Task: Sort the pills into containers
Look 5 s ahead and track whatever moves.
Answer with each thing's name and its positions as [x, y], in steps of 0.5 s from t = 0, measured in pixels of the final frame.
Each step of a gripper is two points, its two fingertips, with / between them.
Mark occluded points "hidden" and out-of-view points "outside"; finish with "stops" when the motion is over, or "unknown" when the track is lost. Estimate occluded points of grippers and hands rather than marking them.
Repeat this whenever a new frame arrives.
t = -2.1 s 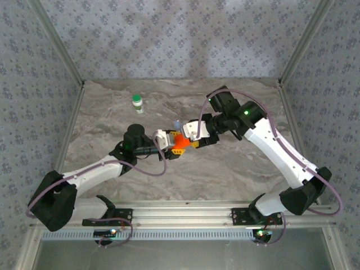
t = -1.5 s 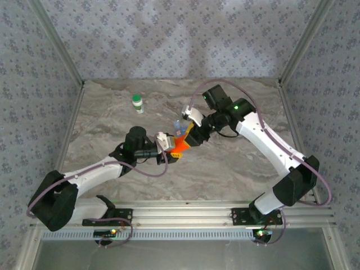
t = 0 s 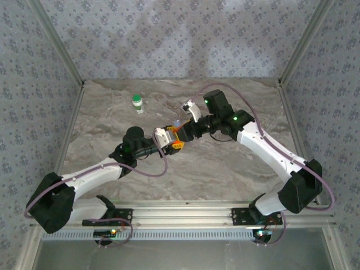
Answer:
orange pill bottle: [179, 136] [195, 117] [212, 98] [220, 97] [214, 99] [211, 100] hidden hidden [212, 100] stops
robot's left gripper: [179, 131]/[184, 142] [174, 121]/[185, 141] [154, 114]/[172, 127] [123, 123]/[144, 123] [121, 124]/[142, 124] [119, 125]/[140, 124] [116, 125]/[136, 121] [125, 121]/[139, 116] [143, 121]/[156, 116] [155, 118]/[166, 114] [162, 122]/[172, 119]
robot's right gripper: [175, 135]/[180, 130] [181, 128]/[187, 125] [207, 93]/[217, 90] [217, 94]/[226, 91] [210, 96]/[220, 93] [203, 91]/[214, 87] [200, 90]/[219, 81] [201, 113]/[215, 109] [200, 126]/[208, 124] [198, 127]/[205, 125] [198, 127]/[205, 126]

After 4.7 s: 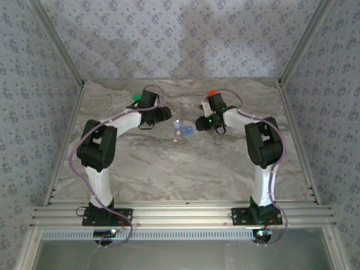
robot's left gripper: [158, 119]/[169, 115] [164, 123]/[174, 120] [167, 124]/[175, 121] [171, 125]/[177, 124] [176, 126]/[180, 125] [181, 131]/[185, 130] [182, 133]/[183, 133] [180, 134]/[180, 134] [183, 132]/[183, 132] [183, 134]/[183, 134] [179, 120]/[181, 120]

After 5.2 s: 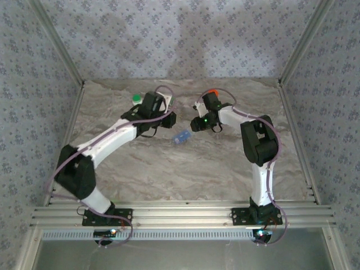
robot's left gripper: [172, 118]/[175, 118] [162, 119]/[172, 124] [162, 127]/[172, 132] [170, 129]/[180, 137] [172, 133]/[182, 141] [175, 133]/[183, 140] [176, 135]/[182, 141] [177, 136]/[181, 140] [174, 132]/[180, 134] [169, 131]/[178, 134] [172, 129]/[183, 138]

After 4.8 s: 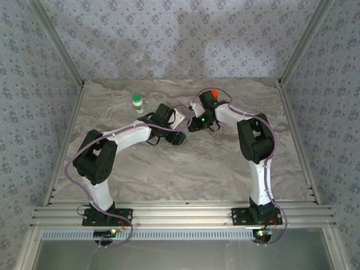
robot's left gripper: [171, 130]/[182, 138] [171, 130]/[181, 139] [165, 127]/[176, 134] [164, 120]/[175, 126] [164, 123]/[175, 128] [165, 122]/[176, 126] [131, 107]/[151, 106] [121, 120]/[137, 112] [128, 106]/[142, 100] [133, 103]/[141, 101] [136, 108]/[145, 108]
robot's right gripper: [189, 130]/[195, 128] [189, 130]/[195, 128] [189, 130]/[195, 128] [189, 130]/[195, 128] [190, 130]/[195, 128] [191, 130]/[196, 130] [188, 132]/[196, 132] [182, 122]/[193, 114] [184, 127]/[196, 119] stops

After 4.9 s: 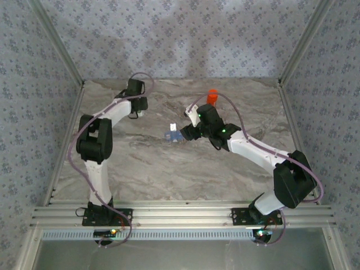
white bottle with green cap: [138, 107] hidden hidden hidden [182, 146] [182, 146] hidden [189, 138] [188, 132] [185, 139] [183, 146]
robot's left gripper: [135, 105]/[143, 104] [148, 113]/[157, 113] [177, 139]/[186, 141] [176, 142]/[193, 145] [131, 125]/[151, 121] [125, 134]/[144, 129] [124, 133]/[144, 129] [127, 133]/[146, 130] [157, 124]/[171, 133] [172, 136]/[178, 155] [182, 141]/[182, 155]
robot's right gripper: [183, 129]/[195, 121] [192, 119]/[206, 112] [211, 124]/[226, 120] [211, 129]/[226, 125] [197, 135]/[211, 130] [174, 140]/[188, 135] [175, 148]/[187, 143] [182, 142]/[189, 138] [189, 132]/[190, 123] [187, 145]/[184, 136] [187, 150]/[182, 140]

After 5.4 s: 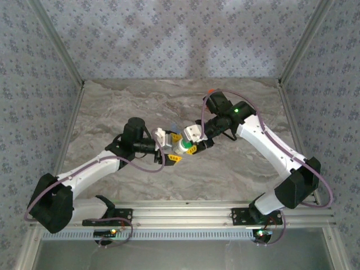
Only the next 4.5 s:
white bottle with green cap: [182, 147] [183, 146] [183, 143] [177, 124] [178, 131] [180, 134] [181, 135] [182, 137] stops
robot's left gripper: [182, 143]/[182, 158] [183, 147]/[183, 157] [182, 144]/[183, 154] [173, 126]/[179, 134] [180, 134]/[184, 142] [181, 137]/[184, 146] [182, 138]/[184, 146] [183, 141]/[185, 150] [186, 142]/[187, 151] [186, 139]/[187, 149]
robot's right gripper: [187, 151]/[182, 141] [185, 151]/[181, 141] [188, 152]/[183, 132] [185, 115]/[197, 105] [179, 121]/[187, 108] [178, 127]/[182, 116] [179, 129]/[181, 120] [184, 119]/[185, 117] [184, 123]/[190, 110] [188, 119]/[196, 104]

